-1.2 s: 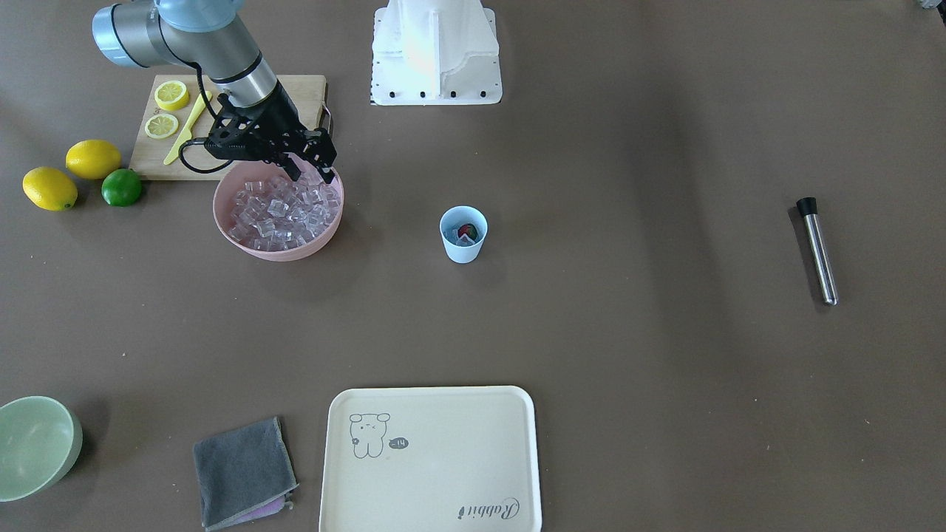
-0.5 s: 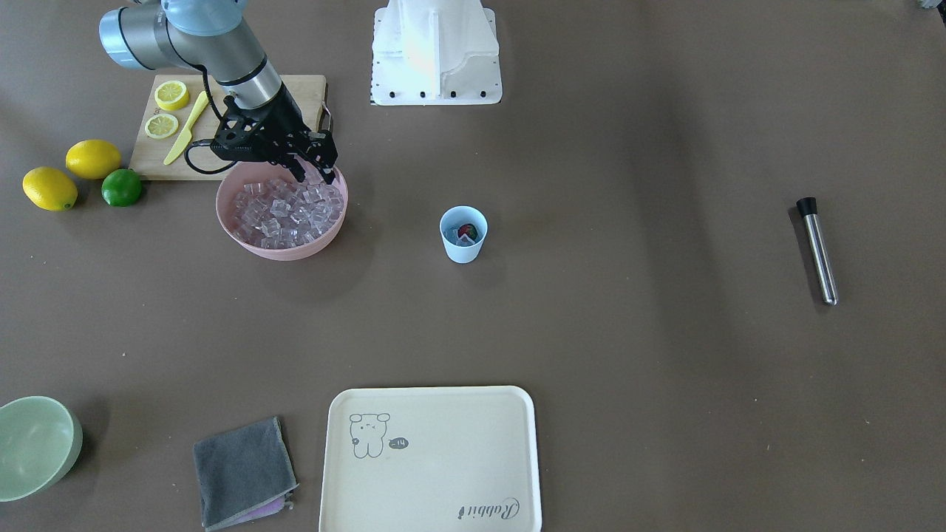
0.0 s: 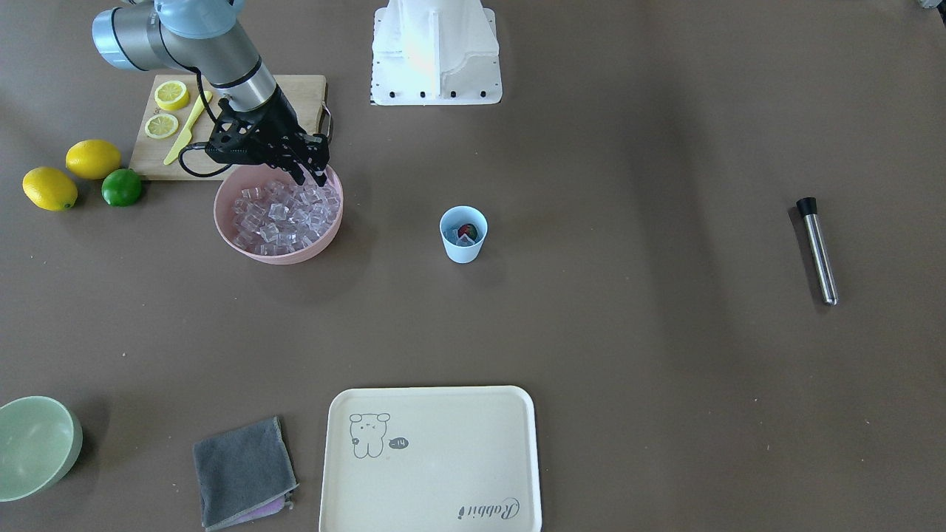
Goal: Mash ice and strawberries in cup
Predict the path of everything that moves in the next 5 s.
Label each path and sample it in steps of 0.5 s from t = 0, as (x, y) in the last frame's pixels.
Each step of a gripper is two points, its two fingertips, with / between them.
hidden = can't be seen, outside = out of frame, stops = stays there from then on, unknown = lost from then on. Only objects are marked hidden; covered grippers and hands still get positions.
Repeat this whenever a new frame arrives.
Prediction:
clear ice cube: (312, 180) (322, 185) (332, 190) (355, 199) (412, 218) (433, 219) (452, 219) (457, 223) stops
left gripper: (300, 182)/(322, 183) (311, 187)/(331, 189) (322, 192)/(340, 194) (346, 201)/(363, 204) (403, 221)/(421, 223) (425, 223)/(442, 225) (445, 224)/(461, 226) (445, 225)/(470, 227) (379, 225)/(403, 229) (239, 242)/(258, 249) (112, 263)/(129, 272)

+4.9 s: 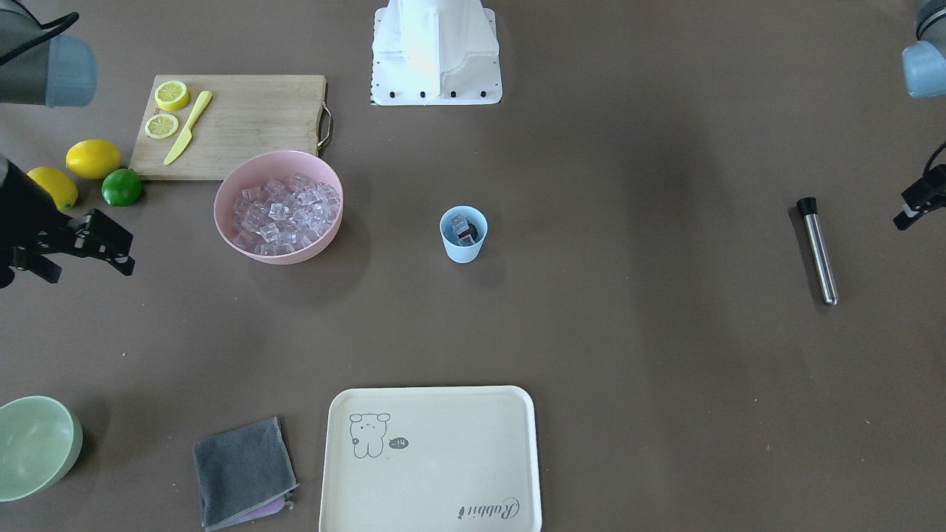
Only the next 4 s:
right gripper: (896, 223)/(903, 228) (857, 242)/(885, 247) (818, 261)/(866, 266) (809, 274)/(858, 277) (810, 274)/(855, 277) (811, 272)/(855, 275) (827, 269)/(873, 272) (854, 267)/(903, 270) (877, 265)/(930, 267)

